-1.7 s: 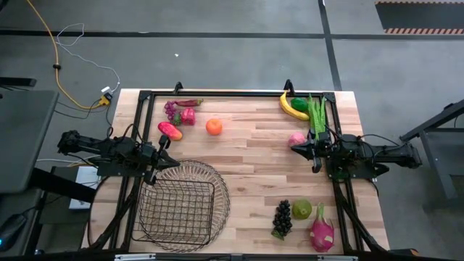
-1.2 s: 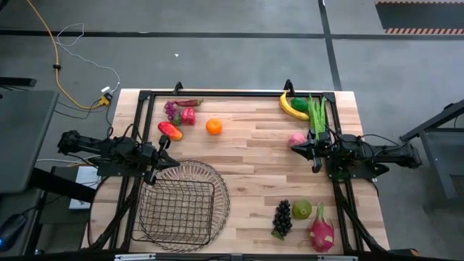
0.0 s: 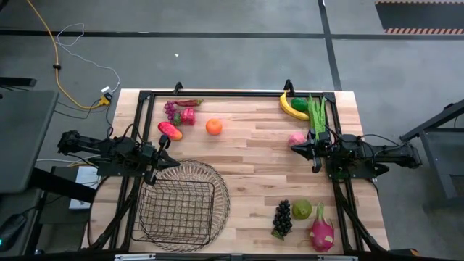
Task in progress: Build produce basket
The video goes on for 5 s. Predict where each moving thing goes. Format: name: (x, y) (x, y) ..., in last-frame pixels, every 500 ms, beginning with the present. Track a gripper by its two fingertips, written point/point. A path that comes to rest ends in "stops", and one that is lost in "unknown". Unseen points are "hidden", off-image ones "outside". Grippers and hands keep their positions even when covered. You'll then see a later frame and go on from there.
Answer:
red bell pepper: (187, 117) (187, 117) (187, 117) (187, 117) (187, 117) (187, 117) (187, 117) (188, 117) (188, 117) (190, 114) (199, 115)
robot's left gripper: (180, 165)/(180, 166) (181, 144)/(181, 146) (190, 127)/(193, 136) (188, 114)/(196, 123) (182, 111)/(193, 115) (182, 110)/(193, 113) (183, 111)/(193, 114) (184, 115)/(194, 119) (185, 116)/(193, 119) (190, 112)/(196, 115) (200, 107)/(205, 113)

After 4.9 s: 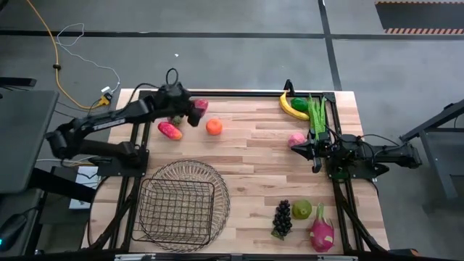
red bell pepper: (199, 108) (202, 143) (198, 172) (190, 195) (187, 210) (191, 214) (189, 210) (188, 206) (193, 201) (199, 202) (204, 203)
robot's left gripper: (198, 105)/(203, 110) (205, 134)/(207, 143) (198, 167)/(196, 178) (187, 192)/(182, 203) (189, 206)/(186, 218) (193, 211)/(189, 222) (192, 209)/(185, 217) (191, 214)/(181, 214) (198, 207)/(189, 205) (205, 210)/(197, 211) (206, 209)/(198, 208)

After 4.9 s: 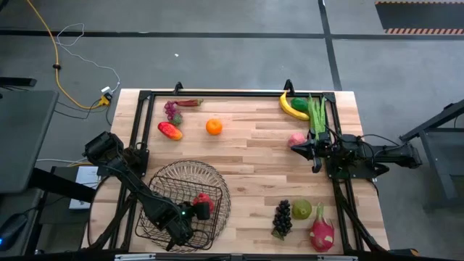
robot's left gripper: (206, 209)/(198, 209) (206, 208)/(197, 208) (207, 205)/(198, 206) (207, 206)/(195, 208) (210, 199)/(199, 203) (210, 176)/(205, 193) (206, 140)/(208, 159) (199, 123)/(200, 140) (199, 122)/(201, 138) (194, 122)/(196, 138) (195, 125)/(197, 141)
robot's right gripper: (291, 148)/(291, 148) (291, 148)/(291, 148) (291, 148)/(291, 148) (291, 148)/(291, 148) (291, 148)/(291, 148) (291, 148)/(291, 148) (291, 148)/(291, 148) (291, 148)/(291, 148) (291, 148)/(291, 148) (291, 148)/(291, 148) (294, 135)/(294, 135)

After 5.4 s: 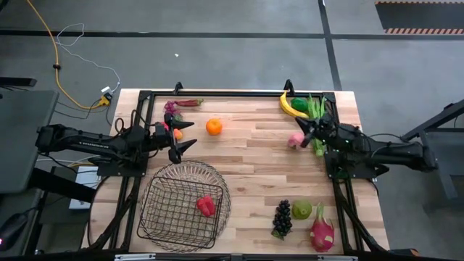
yellow banana: (291, 108) (291, 108) (291, 108) (291, 108) (290, 108) (290, 107) (280, 110) (266, 114) (251, 119) (232, 127) (222, 136)
green lime: (299, 104) (299, 104) (299, 104) (299, 104) (299, 103) (299, 102) (296, 106) (290, 112) (284, 119) stops
robot's left gripper: (194, 124)/(197, 140) (194, 124)/(197, 139) (194, 124)/(197, 139) (194, 123)/(197, 138) (194, 123)/(197, 138) (194, 123)/(197, 139) (194, 123)/(197, 139) (194, 123)/(196, 137) (196, 122)/(199, 136) (213, 128)/(215, 144) (223, 137)/(224, 154)
robot's right gripper: (294, 118)/(295, 118) (291, 115)/(300, 111) (289, 117)/(300, 112) (292, 118)/(302, 112) (292, 120)/(301, 114) (296, 120)/(298, 118) (264, 122)/(266, 120) (249, 130)/(250, 127) (248, 132)/(249, 128) (231, 141)/(232, 137) (226, 147)/(227, 143)

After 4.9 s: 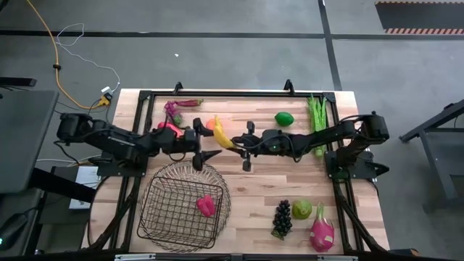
yellow banana: (222, 136) (221, 136) (220, 136) (213, 136) (202, 137) (199, 142) (195, 147) (190, 167) (186, 188) (184, 202) (183, 213)
robot's left gripper: (222, 135)/(222, 151) (229, 139)/(230, 153) (229, 141)/(229, 146) (220, 138)/(221, 143) (205, 142)/(205, 148) (202, 139)/(203, 145) (203, 143)/(202, 149) (198, 172)/(197, 179) (187, 208)/(184, 215) (181, 218)/(178, 224) (178, 223)/(174, 232)
robot's right gripper: (226, 147)/(227, 143) (226, 148)/(227, 144) (226, 150)/(227, 142) (237, 150)/(239, 137) (254, 145)/(256, 132) (257, 144)/(259, 131) (257, 144)/(259, 131) (257, 144)/(259, 131) (257, 144)/(259, 131) (257, 141)/(260, 128) (257, 140)/(260, 127)

